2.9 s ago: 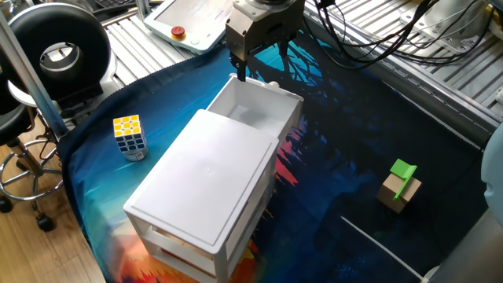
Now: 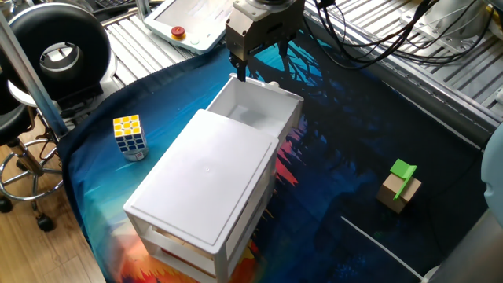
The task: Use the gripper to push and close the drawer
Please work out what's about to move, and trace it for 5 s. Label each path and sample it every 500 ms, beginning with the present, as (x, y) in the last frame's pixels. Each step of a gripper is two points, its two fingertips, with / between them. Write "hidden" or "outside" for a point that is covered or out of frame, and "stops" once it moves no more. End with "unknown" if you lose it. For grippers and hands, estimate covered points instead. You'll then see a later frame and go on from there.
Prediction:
gripper: (244, 77)/(283, 55) (244, 77)/(283, 55) (244, 77)/(283, 55) (260, 66)/(263, 65) (257, 66)/(260, 65) (266, 63)/(268, 61) (276, 56)/(278, 54) (280, 44)/(281, 41) (281, 44)/(282, 42) (281, 56)/(281, 54) (279, 65)/(280, 63)

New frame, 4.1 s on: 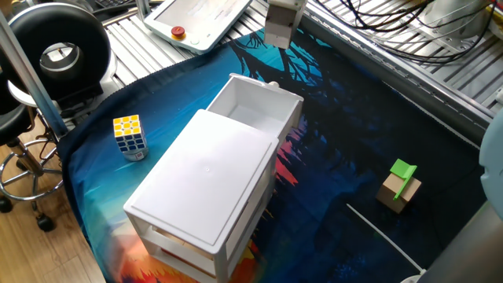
gripper: (281, 45)/(282, 43) (280, 58)/(281, 56) (279, 66)/(280, 64) (278, 69)/(280, 67) (278, 69)/(279, 67) (277, 69)/(278, 67) (273, 67)/(274, 65) (271, 68)/(272, 66) (269, 75)/(270, 73) stops

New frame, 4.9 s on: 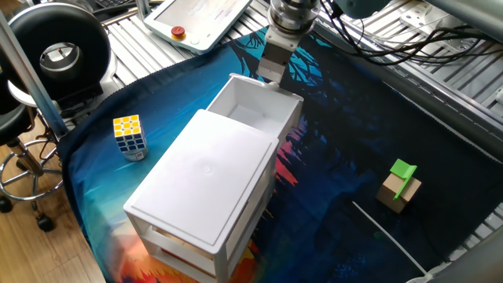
white plastic drawer: (238, 140) (238, 140) (239, 141) (240, 141) (239, 142) (235, 147) (231, 152) (227, 157) (225, 160) (224, 164) (222, 167)
gripper: (272, 72)/(273, 70) (271, 77)/(272, 75) (270, 81)/(271, 78) (268, 84)/(269, 82) (261, 88)/(262, 86) (257, 92)/(258, 90) (252, 96)/(254, 94) (248, 100)/(250, 99) (247, 103)/(248, 102) (247, 106)/(248, 104) (245, 108)/(247, 106)

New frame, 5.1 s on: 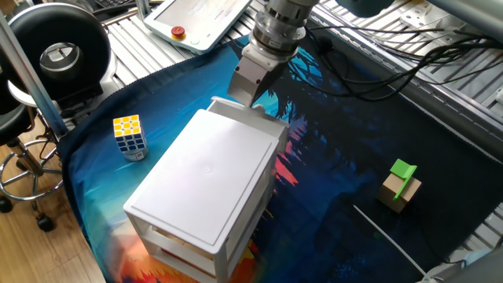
white plastic drawer: (222, 168) (219, 172) (216, 177) (213, 182) (210, 186) stops
gripper: (244, 109)/(246, 107) (241, 110)/(243, 109) (237, 114)/(239, 112) (231, 118)/(233, 116) (229, 121)/(231, 119) (227, 122)/(229, 121) (229, 121)/(231, 120) (246, 110)/(248, 108) (267, 87)/(269, 86) (276, 70)/(278, 68) (281, 67)/(284, 65)

